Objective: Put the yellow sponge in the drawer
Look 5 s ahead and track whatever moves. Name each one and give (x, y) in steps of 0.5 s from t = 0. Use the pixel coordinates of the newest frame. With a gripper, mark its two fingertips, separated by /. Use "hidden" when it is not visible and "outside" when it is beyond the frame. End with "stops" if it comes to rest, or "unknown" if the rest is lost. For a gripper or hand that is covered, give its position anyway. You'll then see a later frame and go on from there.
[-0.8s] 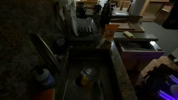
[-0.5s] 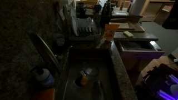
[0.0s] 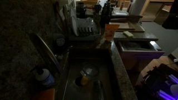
gripper: (170, 21)/(169, 22) (173, 17)/(169, 15) (159, 15)/(154, 18) (156, 14)/(150, 17) (154, 23)/(147, 26) (142, 29)/(137, 30) (141, 27)/(135, 28) (136, 32)/(131, 33) (136, 33)/(130, 34) (133, 35)/(128, 37) (132, 36)/(128, 36)

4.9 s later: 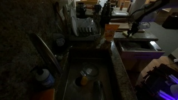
yellow sponge: (128, 34) (129, 35) (130, 36) (130, 36) (130, 36) (130, 36) (129, 35) (129, 35) (129, 34) (134, 36) (141, 39)
gripper: (132, 36)/(128, 36) (141, 35)/(139, 35) (153, 33)/(151, 33) (147, 34)/(141, 34) (137, 32)/(130, 34) (136, 33)/(129, 34) (133, 34)/(127, 36) (131, 35)/(125, 36) (130, 36)/(127, 36) (133, 35)/(131, 35) (141, 38)/(139, 38)

